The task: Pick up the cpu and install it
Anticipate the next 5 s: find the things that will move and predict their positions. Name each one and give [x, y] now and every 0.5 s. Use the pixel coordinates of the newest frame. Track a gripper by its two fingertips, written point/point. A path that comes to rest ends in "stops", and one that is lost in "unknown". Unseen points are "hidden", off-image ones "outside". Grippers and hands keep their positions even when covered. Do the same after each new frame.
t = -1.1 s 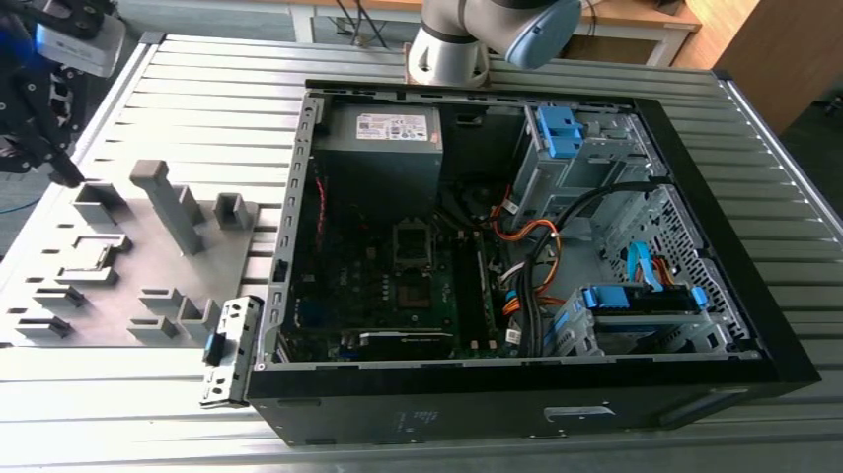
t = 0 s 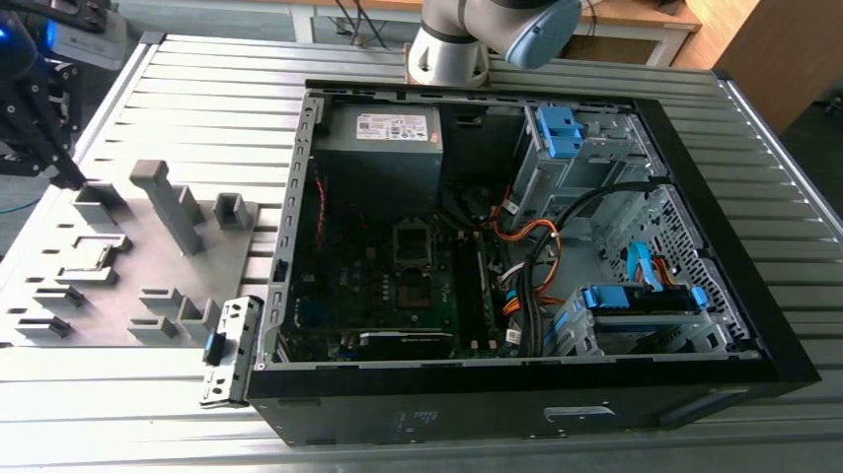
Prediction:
gripper: [75, 195]/[75, 196] [76, 198]/[76, 199] [77, 199]/[76, 199] [77, 199]/[77, 199] [77, 200]/[77, 200] [77, 204]/[77, 204] [77, 209]/[77, 209] [78, 214]/[77, 215] [79, 220]/[79, 220] stops

